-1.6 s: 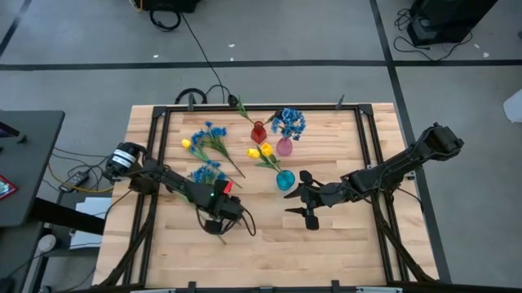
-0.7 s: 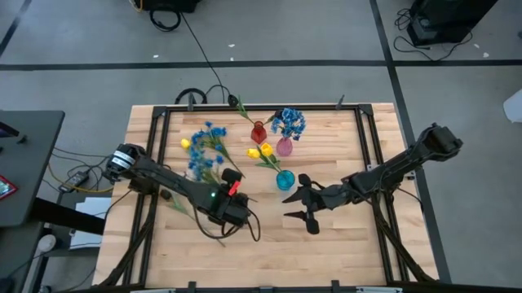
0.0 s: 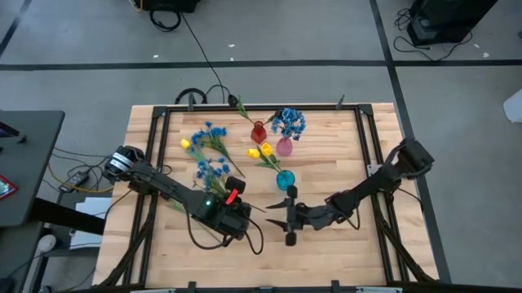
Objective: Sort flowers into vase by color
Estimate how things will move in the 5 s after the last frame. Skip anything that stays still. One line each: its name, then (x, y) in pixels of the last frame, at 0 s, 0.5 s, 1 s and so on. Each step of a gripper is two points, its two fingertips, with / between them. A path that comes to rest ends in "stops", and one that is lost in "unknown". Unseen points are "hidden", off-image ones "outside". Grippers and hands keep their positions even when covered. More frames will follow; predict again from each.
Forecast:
blue cornflower bunch: (219, 179) (217, 181) (216, 183) (217, 180) (220, 173) (220, 167) (219, 165) (220, 165) (223, 165) (228, 166) (229, 167)
robot's left gripper: (240, 199)/(240, 200) (241, 200)/(241, 201) (241, 199)/(241, 201) (246, 192)/(246, 203) (259, 218)/(264, 227) (249, 198)/(252, 200) (244, 185)/(248, 186) (242, 182)/(245, 183) (242, 182)/(243, 182) (243, 181)/(243, 182) (241, 189)/(242, 190)
robot's right gripper: (265, 219)/(266, 208) (261, 212)/(262, 206) (262, 208)/(262, 208) (262, 206)/(263, 205) (265, 195)/(265, 194) (266, 194)/(266, 193) (265, 197)/(265, 196) (266, 197)/(266, 196) (266, 198)/(266, 197) (263, 208)/(264, 200) (273, 209)/(275, 192)

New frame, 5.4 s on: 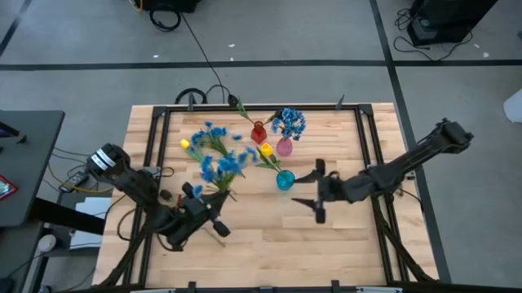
blue cornflower bunch: (223, 172) (234, 179) (270, 196) (300, 184) (308, 181) (310, 174) (311, 167) (312, 165) (320, 160) (332, 144) (338, 129)
robot's left gripper: (228, 189)/(229, 190) (236, 192)/(237, 193) (260, 200)/(261, 202) (286, 193)/(286, 195) (293, 192)/(293, 193) (295, 184)/(295, 186) (296, 181)/(296, 182) (294, 180)/(295, 184) (287, 178)/(289, 188) (276, 184)/(278, 199) (254, 183)/(256, 197)
robot's right gripper: (292, 198)/(293, 182) (301, 188)/(300, 172) (309, 182)/(309, 169) (312, 202)/(307, 186) (301, 205)/(297, 187) (293, 191)/(292, 175) (287, 185)/(286, 173) (285, 179)/(285, 176) (292, 175)/(292, 173) (309, 150)/(310, 148) (315, 131)/(315, 130)

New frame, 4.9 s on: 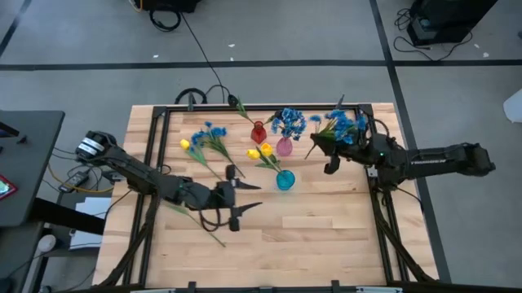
blue cornflower bunch: (337, 130) (343, 125) (337, 124) (331, 123) (327, 123) (328, 124) (328, 125) (327, 126) (326, 127) (324, 128) (323, 131)
pair of yellow tulips: (266, 158) (266, 158) (266, 158) (266, 158) (267, 157) (271, 150) (274, 147) stops
robot's left gripper: (260, 187)/(261, 200) (249, 169)/(253, 181) (248, 163)/(253, 175) (247, 156)/(252, 166) (262, 146)/(268, 155) (273, 140)/(279, 147) (279, 139)/(286, 149) (284, 138)/(289, 149) (287, 139)/(291, 150) stops
robot's right gripper: (311, 136)/(311, 134) (317, 125)/(318, 124) (304, 120)/(305, 119) (302, 119)/(303, 118) (302, 120)/(302, 119) (303, 123)/(303, 121) (303, 125)/(303, 124) (302, 129)/(302, 128) (301, 130)/(301, 129) (300, 132)/(301, 131) (292, 135)/(292, 134)

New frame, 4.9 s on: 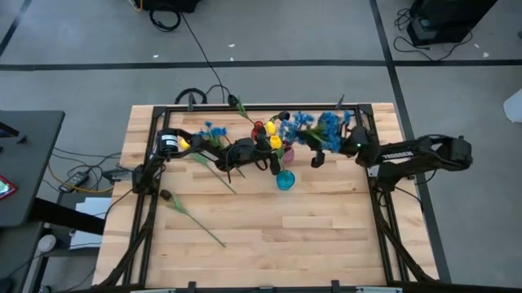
blue cornflower bunch: (321, 131) (327, 129) (334, 128) (334, 128) (332, 126) (328, 122) (327, 122) (330, 129) (329, 136) (323, 145) (318, 153)
robot's right gripper: (295, 134)/(295, 133) (290, 137)/(290, 135) (296, 131)/(296, 129) (294, 134)/(295, 129) (299, 130)/(301, 122) (301, 130)/(304, 121) (311, 127)/(315, 119) (314, 141)/(317, 133) (318, 148)/(321, 140) (315, 159)/(318, 148) (323, 155)/(328, 141)

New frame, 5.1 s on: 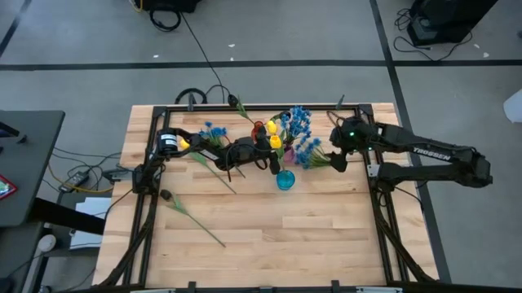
blue cornflower bunch: (316, 155) (314, 154) (312, 153) (312, 151) (313, 149) (312, 148) (312, 146) (312, 146) (313, 145) (314, 144) (317, 136)
robot's left gripper: (287, 142)/(290, 147) (288, 142)/(290, 147) (288, 142)/(290, 147) (287, 141)/(290, 147) (286, 139)/(288, 144) (286, 138)/(289, 143) (287, 138)/(290, 145) (287, 132)/(293, 147) stops
robot's right gripper: (324, 157)/(329, 143) (330, 168)/(331, 156) (327, 168)/(328, 158) (327, 169)/(327, 167) (328, 157)/(328, 156) (326, 160)/(326, 159) (327, 163)/(328, 162) (327, 163)/(328, 162) (327, 163)/(328, 162) (329, 164)/(330, 163) (333, 153)/(334, 152)

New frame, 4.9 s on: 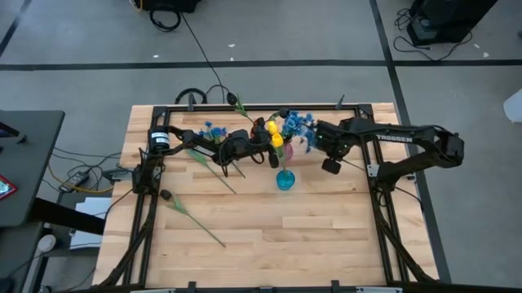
blue cornflower bunch: (316, 139) (320, 122) (322, 114) (322, 118) (319, 121) (311, 126) (306, 130) (308, 128) (304, 127) (297, 127) (293, 125)
blue flower bunch: (293, 127) (293, 127) (292, 125) (289, 120) (287, 116) (287, 112) (286, 109) stops
robot's left gripper: (289, 134)/(290, 137) (289, 134)/(290, 137) (287, 132)/(289, 135) (287, 130)/(289, 133) (287, 127)/(288, 130) (285, 121)/(286, 124) stops
robot's right gripper: (332, 156)/(333, 155) (327, 130)/(328, 129) (312, 134)/(312, 133) (308, 134)/(309, 132) (302, 138)/(302, 137) (291, 140)/(292, 138) (290, 135)/(290, 133) (293, 134)/(294, 132) (289, 134)/(290, 133) (284, 134)/(284, 133) (283, 133)/(283, 131)

